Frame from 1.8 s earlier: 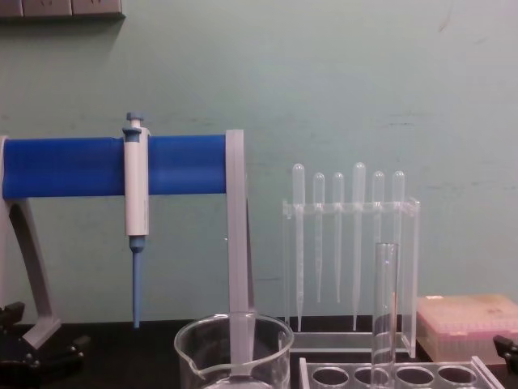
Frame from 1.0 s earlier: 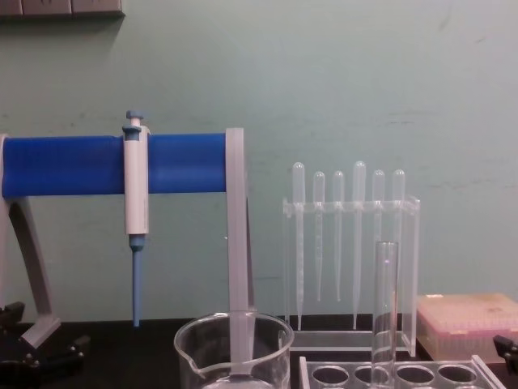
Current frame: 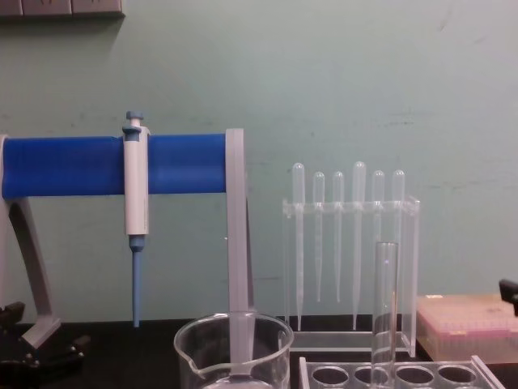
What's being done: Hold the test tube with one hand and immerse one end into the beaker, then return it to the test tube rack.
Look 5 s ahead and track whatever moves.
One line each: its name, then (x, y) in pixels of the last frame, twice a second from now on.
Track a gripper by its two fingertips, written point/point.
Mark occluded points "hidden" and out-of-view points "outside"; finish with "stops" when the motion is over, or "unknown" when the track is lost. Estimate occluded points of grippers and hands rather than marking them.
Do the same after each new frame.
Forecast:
glass test tube: (384, 350) (384, 350) (384, 350) (384, 350) (384, 350) (384, 350) (384, 350) (384, 350) (382, 329) (380, 302) (378, 276)
robot's right gripper: (508, 290)/outside outside (487, 343)/(516, 328) (416, 317)/(454, 310) (366, 298)/(407, 291) (344, 290)/(387, 285) (339, 289)/(381, 285) (346, 288)/(372, 285) (358, 287)/(368, 286) (357, 287)/(367, 286) (352, 213)/(362, 211)

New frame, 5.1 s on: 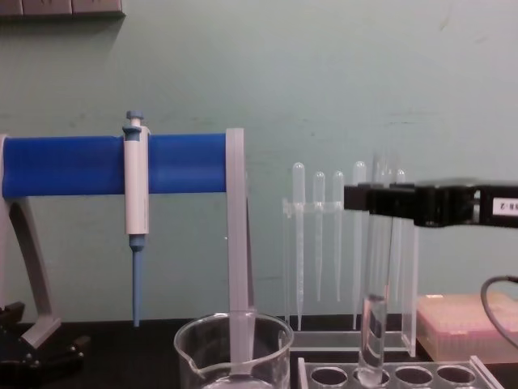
glass test tube: (378, 271) (376, 235) (374, 213) stops
robot's right gripper: (353, 200)/(363, 196) (355, 152)/(365, 148) (348, 148)/(358, 144) stops

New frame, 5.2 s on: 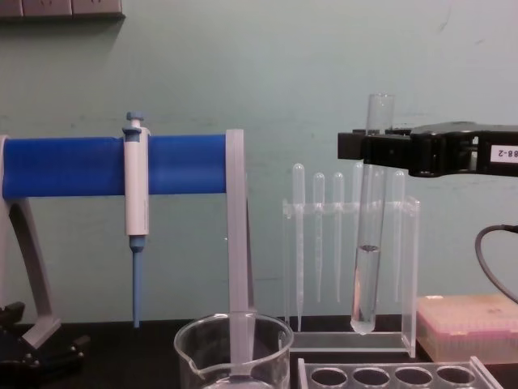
glass test tube: (372, 214) (372, 214) (372, 214) (372, 214) (372, 214) (322, 213) (272, 212) (232, 220) (233, 263) (235, 306) (240, 331)
robot's right gripper: (347, 148)/(357, 144) (347, 148)/(357, 144) (347, 148)/(357, 144) (347, 148)/(357, 144) (347, 148)/(357, 144) (325, 133)/(336, 129) (244, 106)/(258, 103) (197, 156)/(211, 151) (204, 211)/(217, 205) (205, 239)/(218, 232) (211, 268)/(224, 260)

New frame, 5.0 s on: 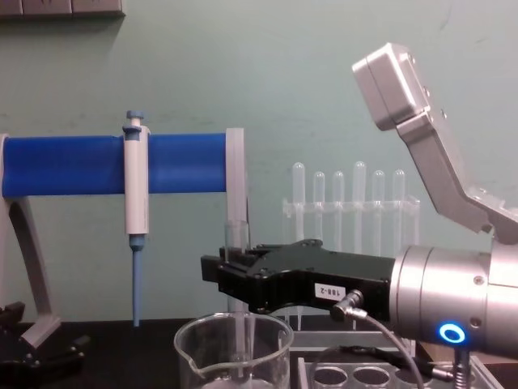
glass test tube: (240, 331) (244, 342) (245, 349) stops
robot's right gripper: (211, 268)/(224, 260) (216, 279)/(230, 271) (218, 289)/(232, 281) stops

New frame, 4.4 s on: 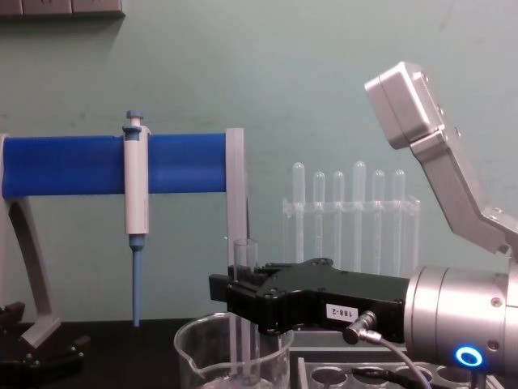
glass test tube: (245, 348) (245, 348) (245, 348) (245, 348) (245, 348) (245, 348) (245, 348) (245, 348) (246, 346) (244, 310) (237, 240)
robot's right gripper: (219, 286)/(232, 278) (219, 286)/(232, 278) (219, 286)/(232, 278) (219, 286)/(232, 278) (219, 286)/(232, 278) (219, 286)/(232, 278) (219, 286)/(232, 278) (219, 286)/(232, 278) (219, 286)/(232, 278) (219, 248)/(233, 241) (208, 157)/(223, 153)

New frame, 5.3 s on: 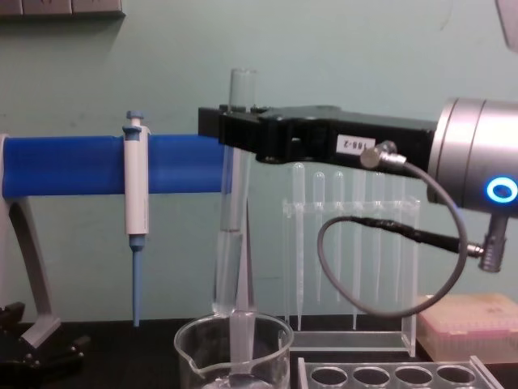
glass test tube: (234, 194) (301, 181) (364, 181) (410, 237) (389, 280) (395, 310) (394, 331) (394, 342) (394, 347) (394, 348) (393, 355)
robot's right gripper: (209, 123)/(224, 120) (257, 92)/(271, 90) (352, 108)/(364, 105) (386, 172)/(396, 167) (364, 216)/(375, 209) (367, 248)/(378, 241) (367, 274)/(377, 266) (365, 288)/(376, 279) (365, 291)/(376, 283) (366, 291)/(376, 283) (360, 293)/(378, 278)

